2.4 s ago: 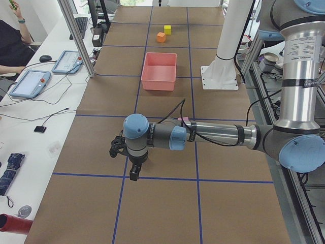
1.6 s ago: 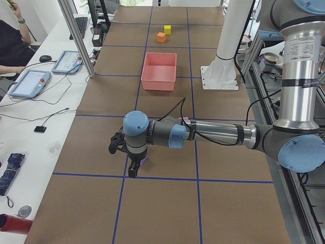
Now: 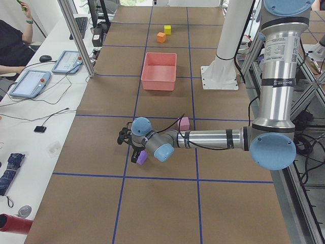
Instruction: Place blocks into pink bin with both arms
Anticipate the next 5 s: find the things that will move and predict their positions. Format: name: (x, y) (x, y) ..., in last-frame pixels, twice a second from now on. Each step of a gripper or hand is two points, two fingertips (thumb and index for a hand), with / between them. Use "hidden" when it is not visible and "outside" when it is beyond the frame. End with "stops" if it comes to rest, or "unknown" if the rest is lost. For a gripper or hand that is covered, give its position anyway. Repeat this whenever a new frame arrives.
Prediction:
purple block: (141, 157) (141, 157) (140, 157) (140, 157) (138, 142) (136, 108) (146, 85) (157, 65) (162, 58) stops
green-handled stick: (30, 18) (31, 18) (30, 18) (28, 18) (25, 16) (23, 19) (29, 24) (37, 30) (41, 33) stops
hand on the left: (24, 67)/(27, 69) (24, 67)/(27, 69) (24, 67)/(27, 69) (24, 67)/(27, 69) (17, 52)/(23, 53) (18, 47)/(22, 50) (19, 48)/(23, 50) (21, 49)/(25, 50) stops
hand on the right: (22, 8)/(21, 3) (24, 9)/(23, 4) (22, 10)/(21, 5) (19, 11)/(18, 5) (16, 25)/(12, 25) (16, 37)/(14, 42) (11, 30)/(9, 32) (5, 20)/(2, 19) (3, 17)/(0, 14) stops
robot's left gripper: (136, 159)/(141, 145) (135, 161)/(141, 147) (136, 162)/(142, 148) (139, 162)/(145, 150) (140, 149)/(143, 141) (140, 112)/(140, 104) (150, 75)/(149, 67) (161, 60)/(159, 54) (165, 62)/(164, 56) stops
robot's right gripper: (156, 5)/(155, 2) (156, 6)/(155, 2) (156, 6)/(155, 2) (156, 6)/(155, 3) (155, 6)/(154, 3) (154, 6)/(153, 3) (153, 11)/(151, 7) (154, 19)/(151, 16) (157, 28)/(152, 25) (160, 33)/(154, 31) (161, 36)/(155, 33)

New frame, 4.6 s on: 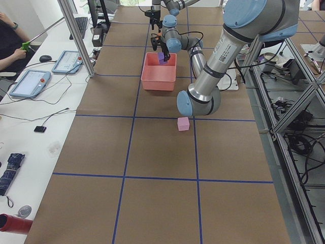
purple block: (162, 58) (163, 59) (163, 59) (163, 59) (164, 62) (164, 66) (163, 66) stops
orange block: (161, 37) (161, 37) (161, 37) (161, 37) (161, 37) (161, 37) (159, 34) (158, 30) (159, 37) (160, 43) (161, 50)
hand on the right: (3, 17)/(0, 14) (3, 16)/(0, 13) (3, 16)/(0, 13) (3, 15)/(0, 12) (3, 15)/(0, 12) (3, 15)/(0, 12) (3, 14)/(2, 11) (4, 14)/(5, 9) (8, 12)/(8, 7) (12, 11)/(11, 5) (16, 10)/(15, 4)
robot's left gripper: (165, 61)/(164, 56) (165, 62)/(164, 56) (166, 62)/(164, 56) (165, 62)/(164, 57) (166, 63)/(164, 57) (166, 63)/(164, 56) (166, 63)/(163, 53) (159, 67)/(158, 57) (155, 84)/(157, 74) (159, 101)/(161, 91) (165, 110)/(165, 99)
robot's right gripper: (160, 34)/(154, 31) (161, 36)/(155, 33) (162, 37)/(156, 34) (164, 39)/(158, 36) (164, 39)/(159, 36) (164, 39)/(160, 37) (163, 36)/(159, 35) (159, 29)/(156, 28) (155, 28)/(154, 28) (156, 38)/(156, 38) (161, 51)/(161, 49)

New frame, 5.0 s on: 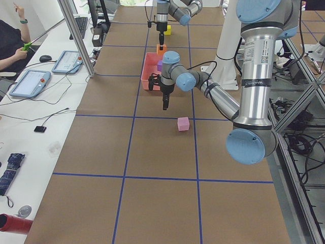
pink block: (183, 124) (183, 124) (183, 124) (183, 124) (183, 124) (183, 124) (182, 121) (179, 111) (175, 100) (165, 80) (159, 64)
orange block: (161, 50) (161, 56) (161, 62) (161, 64) (161, 66) (161, 66) (161, 68) (161, 73) (160, 77) stops
hand on the right: (16, 10)/(14, 4) (30, 15)/(31, 12) (44, 19)/(48, 21) outside outside outside outside outside outside outside outside
robot's left gripper: (164, 109)/(165, 99) (167, 112)/(166, 102) (174, 119)/(173, 109) (179, 124)/(178, 113) (182, 126)/(181, 116) (184, 127)/(183, 117) (183, 126)/(183, 120) (182, 118)/(182, 111) (175, 104)/(174, 96) (165, 81)/(164, 74) (160, 67)/(158, 60)
robot's right gripper: (161, 51)/(161, 49) (162, 58)/(162, 56) (162, 64)/(161, 61) (162, 67)/(161, 64) (162, 68)/(161, 65) (162, 69)/(161, 66) (162, 70)/(161, 66) (161, 68)/(161, 64) (156, 62)/(157, 58) (153, 49)/(154, 45) (149, 39)/(149, 34)

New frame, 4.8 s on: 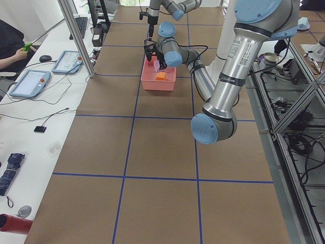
green-handled stick: (43, 34) (43, 34) (43, 34) (43, 34) (37, 31) (17, 21) (10, 19) (12, 20) (15, 15) (16, 17) (18, 21)
hand on the left: (24, 48)/(28, 51) (24, 48)/(28, 51) (24, 48)/(28, 51) (24, 48)/(28, 51) (22, 46)/(26, 49) (15, 40)/(21, 40) (14, 40)/(21, 39) (18, 46)/(26, 45) (24, 59)/(29, 57) (25, 62)/(30, 60) (25, 62)/(30, 60)
robot's right gripper: (150, 42)/(151, 37) (148, 33)/(149, 28) (149, 26)/(151, 21) (155, 25)/(156, 19) (160, 25)/(160, 20) (163, 28)/(164, 23) (166, 29)/(166, 23) (167, 30)/(167, 25) (169, 32)/(168, 26) (169, 33)/(169, 28) (169, 33)/(168, 30)

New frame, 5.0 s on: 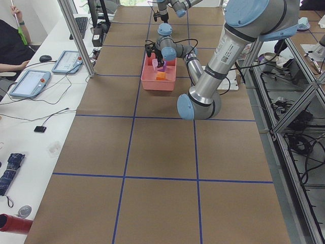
yellow block: hidden hidden (155, 20) (149, 18) (154, 29) (158, 41) (163, 53) (165, 62) (168, 70) stops
green-handled stick: (18, 21) (17, 20) (14, 13) (15, 9) (19, 12) (23, 15) (27, 18) (27, 18) (27, 18) (28, 20) (28, 21)
hand on the right: (12, 12)/(12, 7) (12, 13)/(11, 7) (13, 12)/(12, 7) (13, 11)/(14, 6) (15, 12)/(16, 7) stops
robot's left gripper: (159, 67)/(157, 61) (159, 69)/(156, 59) (154, 72)/(153, 61) (148, 87)/(148, 76) (134, 110)/(137, 98) (123, 129)/(126, 116) (122, 137)/(124, 123) (124, 148)/(126, 134) (127, 155)/(129, 140) (125, 161)/(130, 146) (125, 169)/(132, 154)
robot's right gripper: (169, 33)/(168, 30) (167, 32)/(167, 28) (160, 24)/(160, 22) (149, 18)/(149, 16) (149, 29)/(149, 26) (157, 48)/(158, 45) (164, 56)/(164, 53) (166, 59)/(166, 55) (163, 57)/(164, 51) (151, 43)/(152, 38) (148, 25)/(147, 20)

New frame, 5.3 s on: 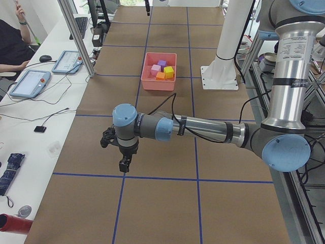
green-handled stick: (28, 22) (21, 19) (20, 16) (19, 13) (21, 15) (25, 20) (26, 19) (27, 18) (25, 16) (20, 14) (17, 12)
robot's left gripper: (127, 171)/(134, 154) (132, 174)/(139, 157) (133, 174)/(140, 157) (133, 174)/(140, 157) (136, 175)/(142, 158) (136, 176)/(142, 158) stops
robot's right gripper: (150, 17)/(148, 12) (154, 10)/(154, 7) (155, 7)/(155, 3) stops

